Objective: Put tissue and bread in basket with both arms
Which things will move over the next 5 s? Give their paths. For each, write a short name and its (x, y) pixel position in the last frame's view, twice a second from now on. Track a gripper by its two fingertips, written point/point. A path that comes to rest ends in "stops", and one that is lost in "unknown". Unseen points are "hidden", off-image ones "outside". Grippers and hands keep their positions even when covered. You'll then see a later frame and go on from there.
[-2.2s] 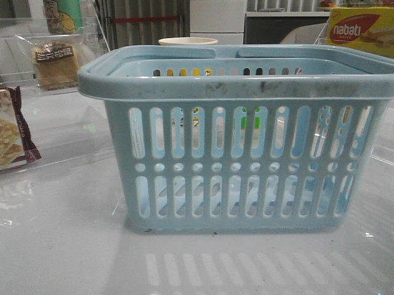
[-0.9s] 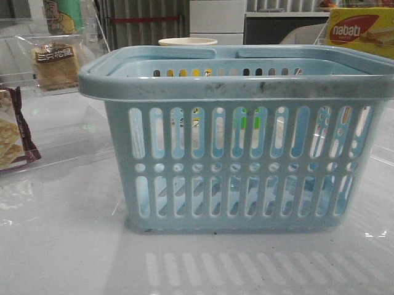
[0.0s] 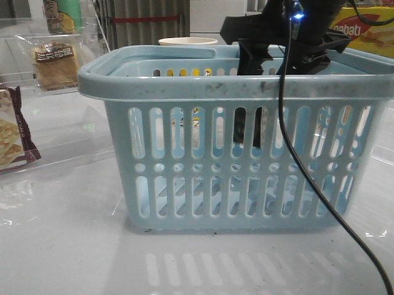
black tissue pack: (251, 117) (295, 196) stops
bread in clear wrapper: (55, 65) (55, 65) (55, 65) (55, 65) (55, 65) (55, 65) (55, 65) (55, 65) (57, 61) (60, 57) (71, 50)
left gripper: outside outside outside outside outside outside outside (13, 47)/(57, 47) (21, 57)/(56, 57) (32, 61)/(49, 60) (36, 61)/(47, 60)
right gripper: (241, 104)/(268, 103) (242, 34)/(290, 34) outside outside outside outside outside outside outside outside outside

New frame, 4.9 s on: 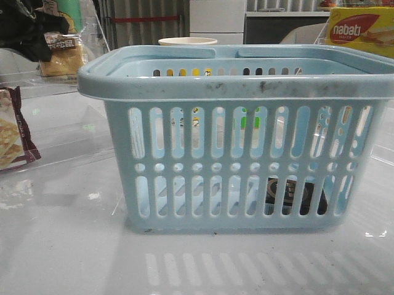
bread in clear wrapper: (62, 55) (110, 29) (158, 5) (177, 109) (188, 174) stops

